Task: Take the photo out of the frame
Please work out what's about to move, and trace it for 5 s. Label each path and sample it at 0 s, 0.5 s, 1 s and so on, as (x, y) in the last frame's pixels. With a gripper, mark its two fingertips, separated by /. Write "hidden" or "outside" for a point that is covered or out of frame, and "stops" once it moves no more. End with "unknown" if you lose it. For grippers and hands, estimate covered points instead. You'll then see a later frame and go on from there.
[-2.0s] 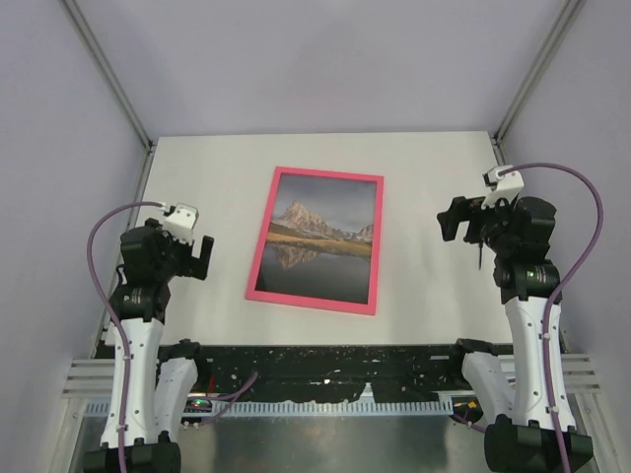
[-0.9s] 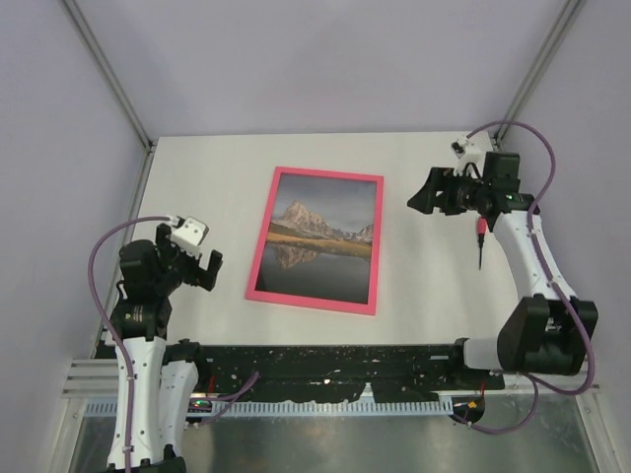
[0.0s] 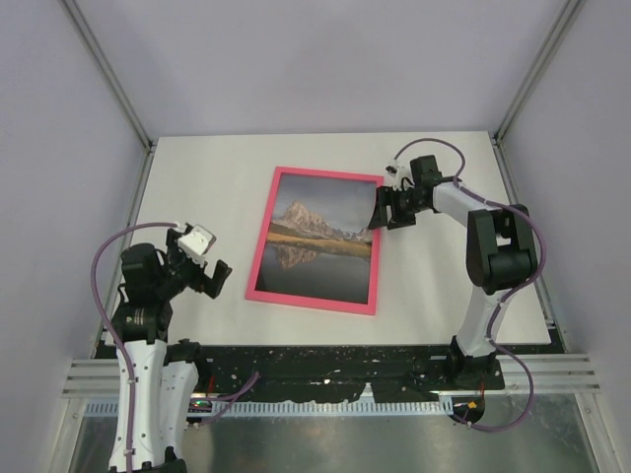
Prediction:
robot's left gripper: (201, 246)/(231, 268) (204, 249)/(233, 272) (205, 251)/(234, 274) (205, 251)/(234, 274) (205, 250)/(233, 274) (225, 241)/(248, 273) (293, 234)/(301, 273) (318, 235)/(322, 275) (276, 232)/(289, 268) (285, 232)/(296, 269) (329, 253)/(326, 292)
robot's right gripper: (371, 228)/(388, 227) (368, 229)/(384, 230) (367, 230)/(380, 231) (370, 228)/(376, 230) (369, 229)/(376, 230) (373, 237)/(379, 238) (382, 221)/(384, 221) (382, 219)/(391, 221) (369, 232)/(382, 231) (373, 232)/(380, 232) (374, 214)/(381, 215)

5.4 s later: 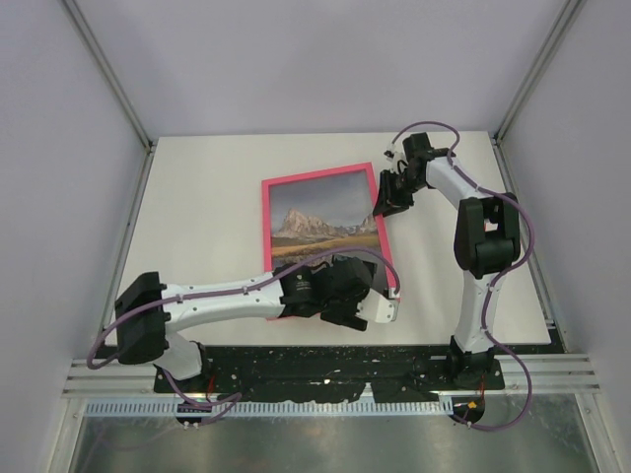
robot's left gripper: (350, 267)/(344, 305) (375, 286)/(368, 323) (374, 287)/(370, 321) (369, 282)/(367, 314) (353, 278)/(351, 311) (328, 266)/(329, 302) (327, 271)/(326, 308) (338, 266)/(335, 302) (361, 277)/(355, 313) (365, 277)/(362, 310) (360, 272)/(359, 302)
robot's right gripper: (375, 215)/(382, 215) (376, 215)/(383, 216) (379, 213)/(385, 214) (380, 212)/(381, 212) (384, 221)/(398, 222) (376, 230)/(391, 230) (374, 233)/(383, 234) (374, 231)/(380, 231) (372, 215)/(379, 216) (375, 212)/(381, 213) (381, 205)/(382, 206)

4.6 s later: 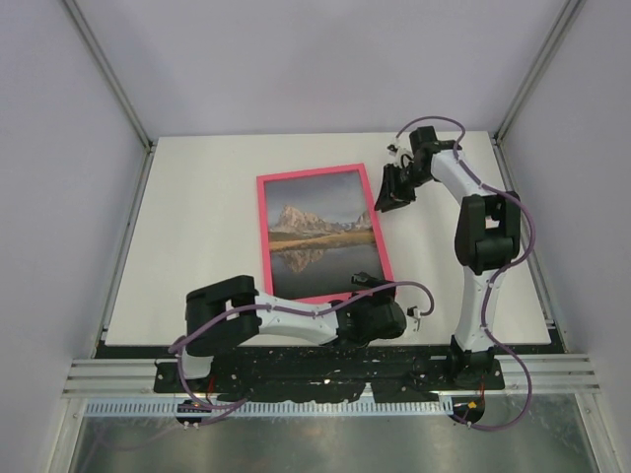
pink picture frame: (319, 234) (319, 234) (319, 234) (319, 234) (319, 235) (321, 233) (321, 231) (321, 230) (322, 227) (312, 221) (289, 217)
robot's left gripper: (364, 275)/(361, 307) (356, 273)/(356, 304) (344, 272)/(346, 306) (345, 277)/(344, 312) (345, 276)/(345, 311) (358, 289)/(355, 324) (357, 281)/(356, 314) (356, 277)/(357, 301) (349, 280)/(350, 289) (337, 269)/(338, 278) (316, 252)/(318, 262)
robot's right gripper: (376, 209)/(381, 211) (381, 207)/(390, 209) (372, 221)/(389, 221) (372, 225)/(376, 225) (371, 226)/(377, 226) (374, 220)/(379, 221) (374, 217)/(380, 218) (374, 214)/(380, 215) (376, 217)/(382, 218) (371, 210)/(379, 211) (370, 197)/(383, 198)

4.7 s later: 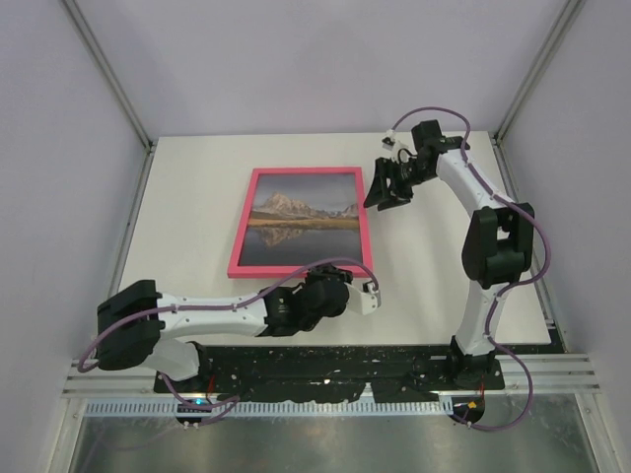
pink picture frame: (303, 219) (277, 216) hidden hidden (231, 174) (229, 170) (229, 174) (219, 181) (205, 194) (195, 198) (192, 205)
robot's left gripper: (327, 262)/(329, 271) (310, 240)/(312, 249) (306, 199)/(311, 208) (292, 148)/(300, 156) (267, 129)/(276, 135) (240, 121)/(250, 125) (230, 117)/(240, 120) (203, 110)/(213, 110) (179, 117)/(188, 116) (161, 118)/(171, 116) (133, 137)/(141, 133)
robot's right gripper: (365, 206)/(377, 209) (386, 186)/(399, 186) (388, 208)/(399, 206) (390, 208)/(403, 204) (391, 208)/(404, 204) (392, 207)/(406, 204) (393, 207)/(407, 205) (393, 210)/(408, 207) (392, 215)/(407, 214) (393, 218)/(408, 218) (399, 219)/(415, 222)

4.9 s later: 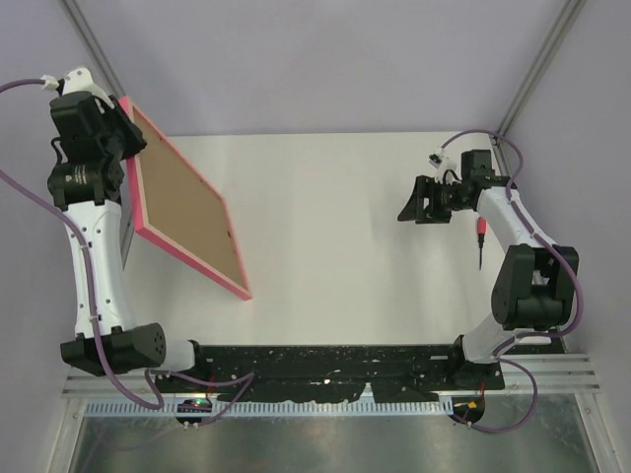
pink picture frame: (185, 203) (246, 222) (279, 231) (292, 233) (309, 240) (323, 248) (329, 255) (333, 255) stops
robot's left gripper: (132, 134)/(141, 130) (183, 191)/(189, 187) (202, 196)/(207, 192) (216, 201)/(220, 197) (233, 210)/(237, 206) (250, 221)/(259, 216) (253, 234)/(274, 223) (251, 235)/(276, 225) (238, 214)/(267, 211) (214, 218)/(246, 229) (215, 231)/(246, 245)
robot's right gripper: (399, 219)/(415, 221) (390, 219)/(403, 221) (387, 233)/(401, 238) (386, 232)/(400, 237) (384, 232)/(398, 237) (386, 238)/(401, 243) (389, 236)/(405, 240) (395, 227)/(413, 230) (432, 201)/(458, 198) (481, 241)/(513, 240) (480, 218)/(504, 223)

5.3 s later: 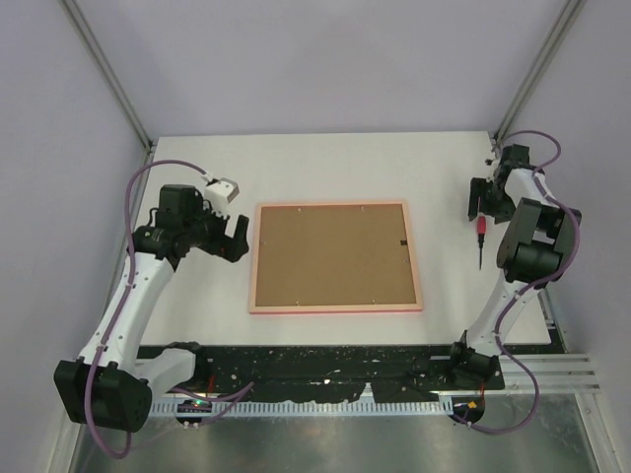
red-handled screwdriver: (481, 238) (480, 238) (453, 177) (421, 173) (391, 200) (392, 209) (391, 222) (390, 223) (385, 220) stops
robot's left gripper: (219, 233)/(248, 248) (218, 234)/(248, 249) (219, 209)/(248, 234) (303, 195)/(316, 227) (354, 220)/(360, 245) (386, 230)/(392, 254) (394, 251)/(396, 259) (383, 253)/(384, 254) (374, 250)/(374, 250) (376, 251)/(376, 252) (379, 248)/(379, 248)
robot's right gripper: (472, 220)/(495, 223) (477, 225)/(483, 226) (451, 172)/(458, 172) (417, 157)/(419, 157) (396, 172)/(397, 171) (395, 183)/(395, 181) (395, 192)/(394, 190) (402, 199)/(403, 197) (400, 214)/(403, 204) (377, 215)/(380, 206) (369, 214)/(371, 207)

